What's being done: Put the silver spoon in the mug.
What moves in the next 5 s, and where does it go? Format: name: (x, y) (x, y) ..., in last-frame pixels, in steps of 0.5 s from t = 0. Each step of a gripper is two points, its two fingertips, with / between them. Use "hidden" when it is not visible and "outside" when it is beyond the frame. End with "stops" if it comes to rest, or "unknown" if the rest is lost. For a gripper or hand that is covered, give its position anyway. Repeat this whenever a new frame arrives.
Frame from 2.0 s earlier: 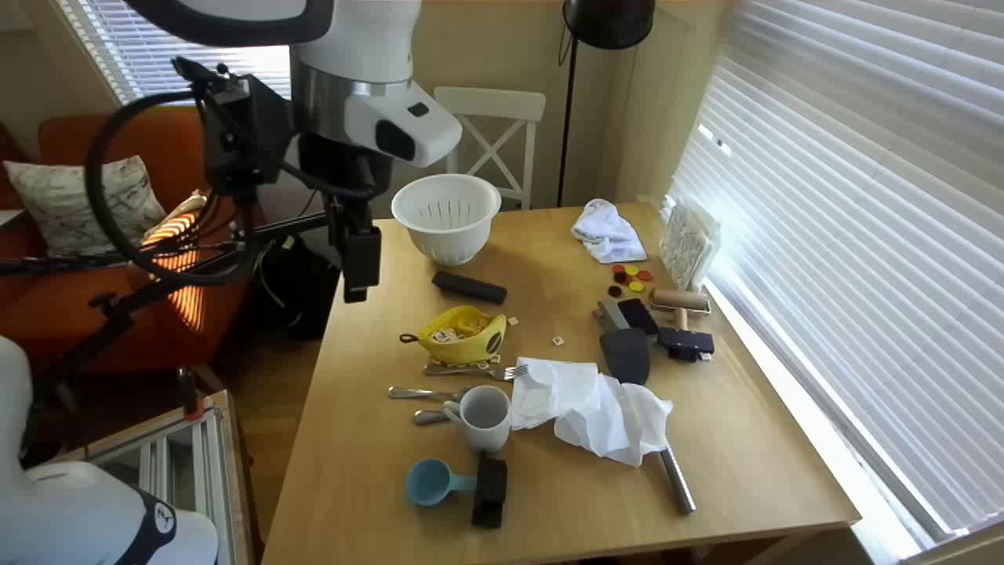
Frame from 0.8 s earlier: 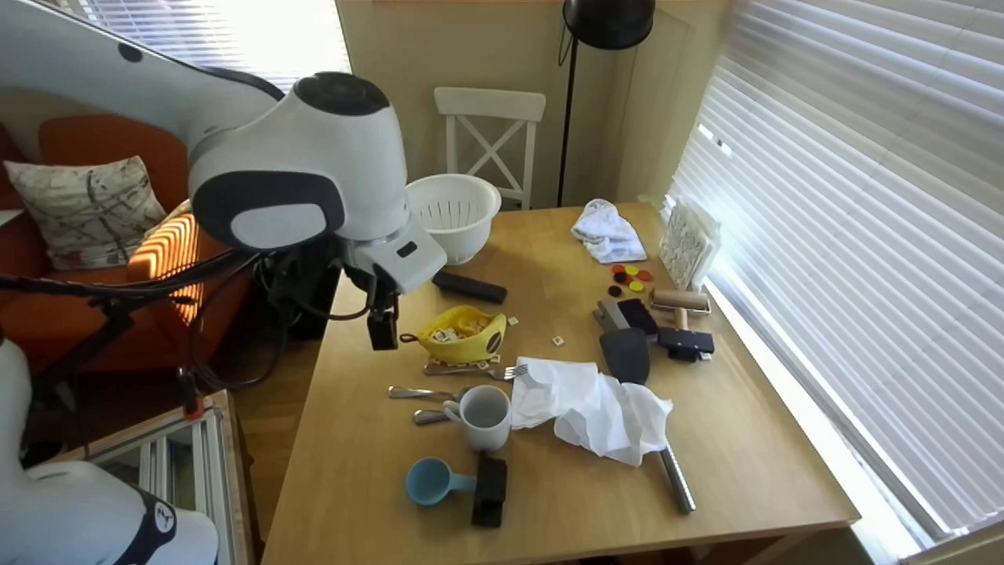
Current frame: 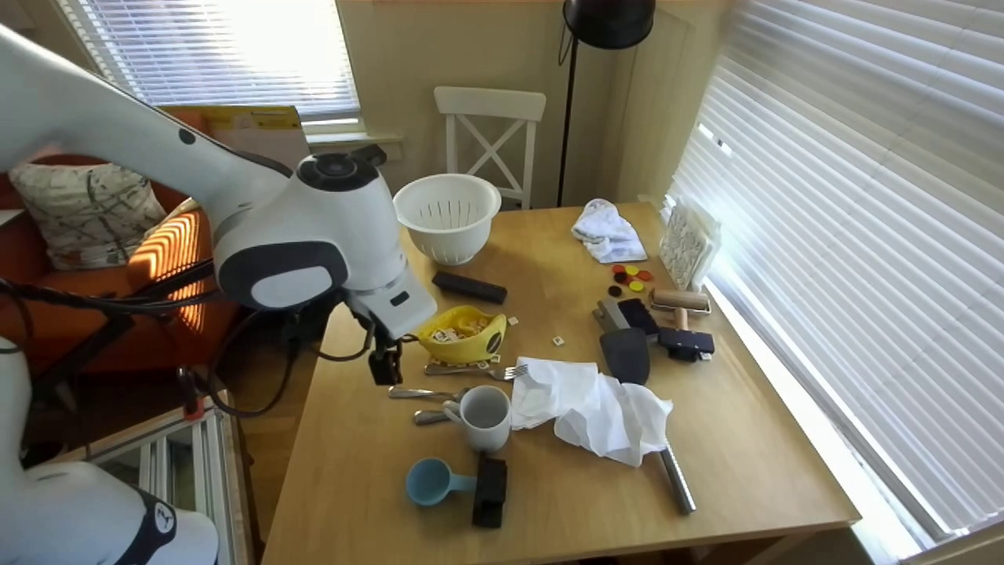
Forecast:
silver spoon: (444, 394) (444, 394) (444, 394) (444, 394) (444, 394) (444, 394) (444, 394) (444, 387) (437, 363) (418, 343) (402, 348)
gripper: (397, 380)/(406, 333) (397, 395)/(416, 355) (402, 393)/(419, 355) (410, 401)/(422, 363) (420, 402)/(427, 374) (421, 402)/(426, 385) (423, 398)/(425, 389) (426, 392)/(427, 387) (419, 367)/(420, 361) (399, 346)/(401, 340) (377, 352)/(381, 347)

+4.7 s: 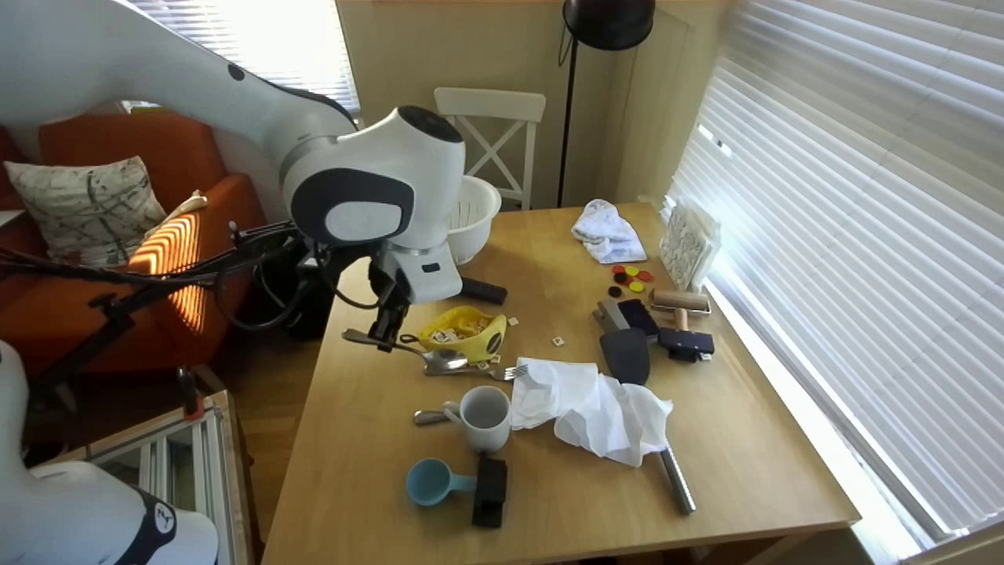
silver spoon: (408, 348) (397, 348) (394, 352) (405, 364) (414, 369) (427, 373) (444, 380) (455, 389) (460, 399) (464, 404) (465, 406)
gripper: (388, 349)/(391, 344) (371, 349)/(374, 343) (373, 349)/(376, 343) (387, 366)/(390, 360) (397, 370)/(399, 364) (408, 372)/(409, 366) (429, 379)/(430, 373) (441, 387)/(442, 381) (452, 401)/(453, 395) (459, 406)/(460, 399) (459, 411)/(462, 395)

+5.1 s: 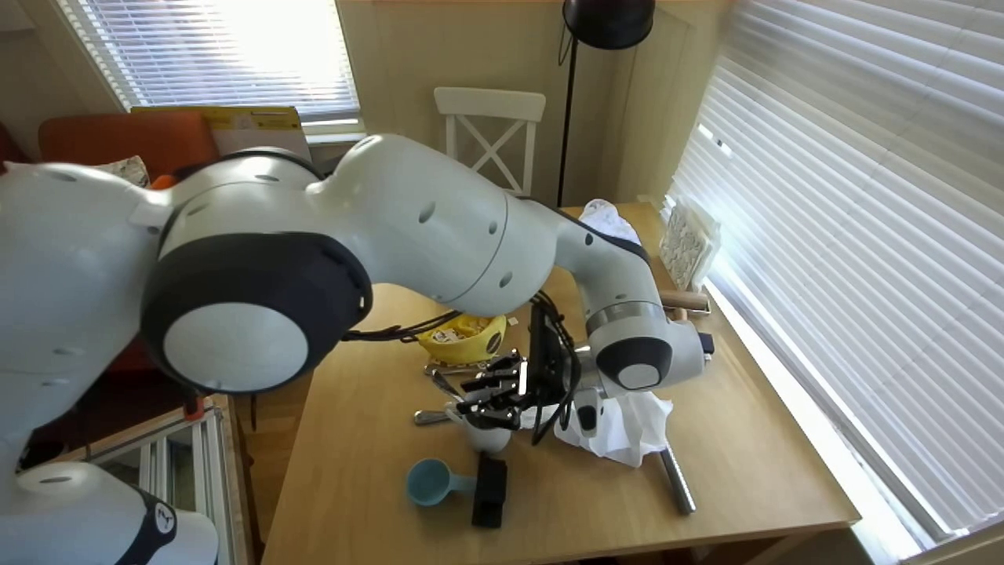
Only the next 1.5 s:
gripper: (459, 412)/(463, 393) (476, 412)/(484, 370) (473, 398)/(474, 351) (433, 413)/(427, 366)

